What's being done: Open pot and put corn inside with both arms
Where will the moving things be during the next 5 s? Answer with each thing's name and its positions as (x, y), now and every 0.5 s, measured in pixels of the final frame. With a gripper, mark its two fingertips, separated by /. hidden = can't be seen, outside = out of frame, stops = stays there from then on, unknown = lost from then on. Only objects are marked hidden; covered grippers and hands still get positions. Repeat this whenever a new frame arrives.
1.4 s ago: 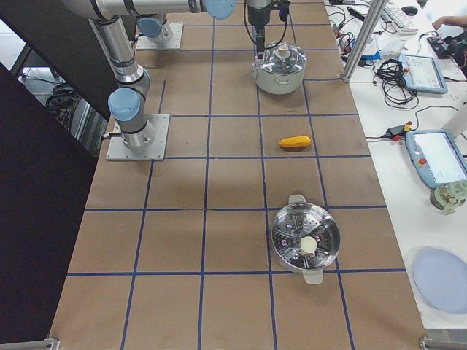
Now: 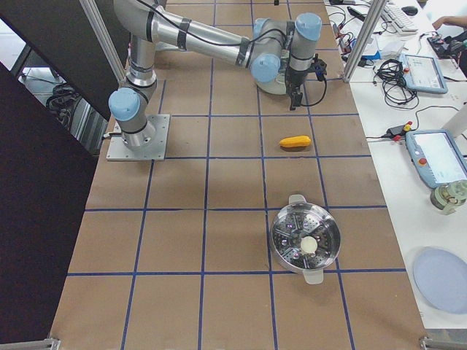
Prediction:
yellow corn cob: (295, 142) (295, 142) (295, 139) (296, 127) (292, 105) (287, 83) (285, 73) (283, 63) (282, 69) stops
glass pot lid: (281, 58) (281, 58) (281, 58) (281, 58) hidden hidden hidden (276, 35) stops
right gripper: (293, 110)/(293, 104) (295, 132)/(295, 126) (297, 144)/(296, 138) (298, 133)/(297, 127) (294, 111)/(294, 105) (290, 89)/(290, 83) (288, 78)/(288, 73) (285, 68)/(285, 63) (282, 67)/(282, 61) (276, 55)/(276, 49) (262, 54)/(262, 48)

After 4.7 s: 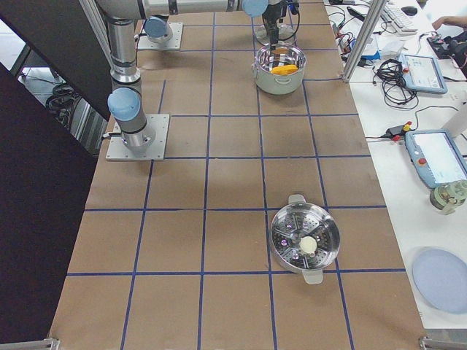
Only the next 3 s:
right gripper: (273, 50)/(273, 44) (253, 56)/(253, 50) stops

